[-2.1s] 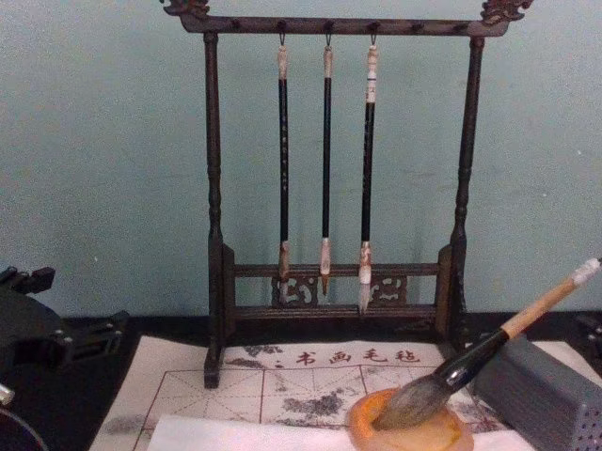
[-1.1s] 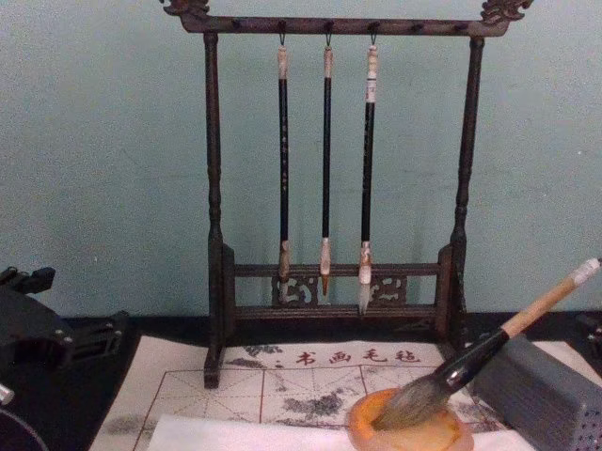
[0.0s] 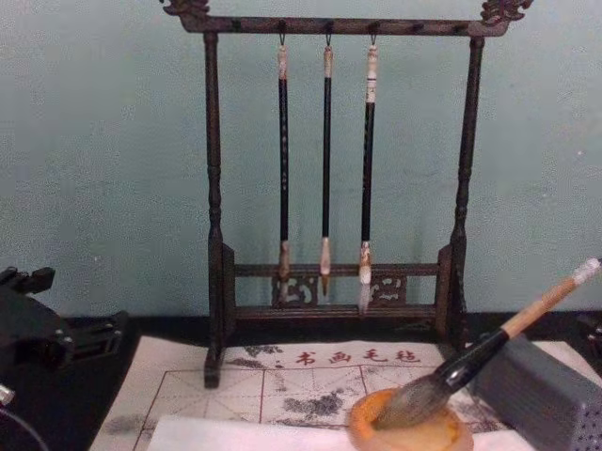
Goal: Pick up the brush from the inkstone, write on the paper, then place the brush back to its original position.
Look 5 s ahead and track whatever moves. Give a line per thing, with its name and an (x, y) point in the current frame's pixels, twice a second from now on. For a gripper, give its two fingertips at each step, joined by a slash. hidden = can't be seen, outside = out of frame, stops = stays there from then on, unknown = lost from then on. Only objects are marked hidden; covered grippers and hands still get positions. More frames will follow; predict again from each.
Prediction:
robot's right gripper: (585, 320)/outside (585, 320)/outside (573, 309)/outside (566, 282)/outside (542, 259)/(591, 302) (528, 262)/(575, 310) (519, 264)/(564, 313) (514, 261)/(559, 309) (515, 261)/(559, 308) (524, 271)/(549, 298) (534, 280)/(543, 291)

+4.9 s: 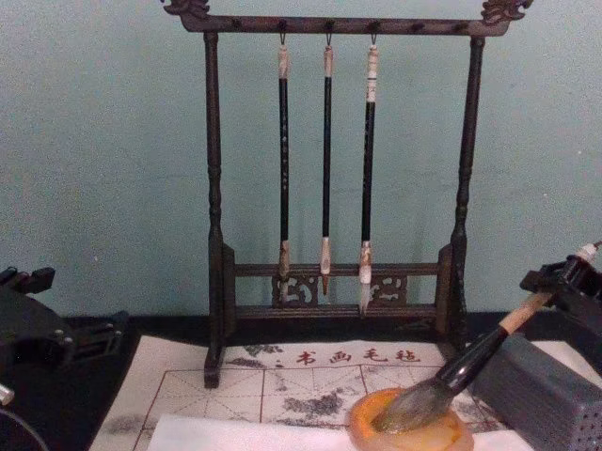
large calligraphy brush with wooden handle: (480, 349) (480, 349) (480, 321) (469, 291) (455, 268) (440, 251) (430, 253) (398, 256) (344, 275) (296, 304) (278, 330)
robot's right gripper: (533, 280)/(544, 291) (534, 280)/(543, 291) (521, 239)/(532, 248) (496, 187)/(508, 193) (469, 141)/(482, 143) (439, 116)/(453, 115) (423, 121)/(436, 120) (386, 118)/(399, 116) (319, 130)/(332, 126) (266, 157)/(280, 151) (248, 185)/(263, 179)

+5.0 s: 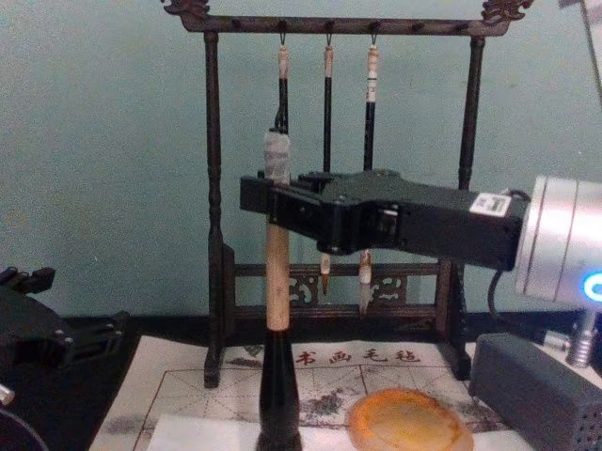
large calligraphy brush with wooden handle: (278, 330) (292, 343) (307, 341) (324, 335) (351, 323) (359, 307) (380, 270) (395, 258) (400, 269) (413, 279) (434, 285)
robot's right gripper: (248, 185)/(263, 179) (269, 209)/(283, 203) (287, 207)/(301, 201) (307, 204)/(320, 199) (339, 196)/(352, 190) (341, 174)/(354, 169) (364, 125)/(377, 123) (386, 126)/(398, 125) (389, 143)/(401, 141) (397, 159)/(410, 158) (430, 166)/(443, 165)

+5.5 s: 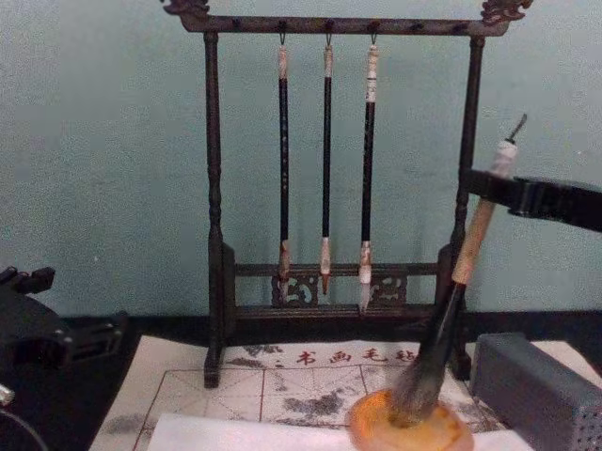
large calligraphy brush with wooden handle: (455, 291) (468, 300) (480, 308) (483, 318) (485, 328) (488, 338) (492, 341) (493, 344) (494, 346) stops
robot's right gripper: (475, 177)/(488, 178) (493, 201)/(506, 203) (515, 213)/(528, 217) (528, 230)/(540, 235) (538, 244)/(550, 250) (544, 255)/(556, 262) (555, 264)/(567, 272) (557, 272)/(569, 279) (557, 271)/(568, 279) (545, 266)/(574, 285) (535, 256)/(587, 291)

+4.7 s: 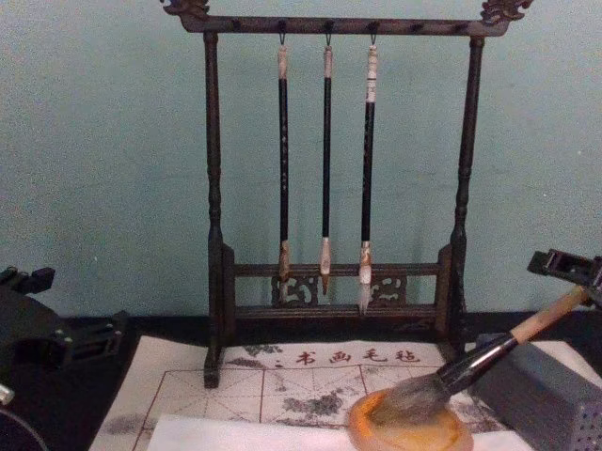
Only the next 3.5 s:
robot's right gripper: (540, 261)/(579, 288) (535, 256)/(587, 291) (538, 265)/(590, 302) (568, 295)/outside (600, 304)/outside outside stops

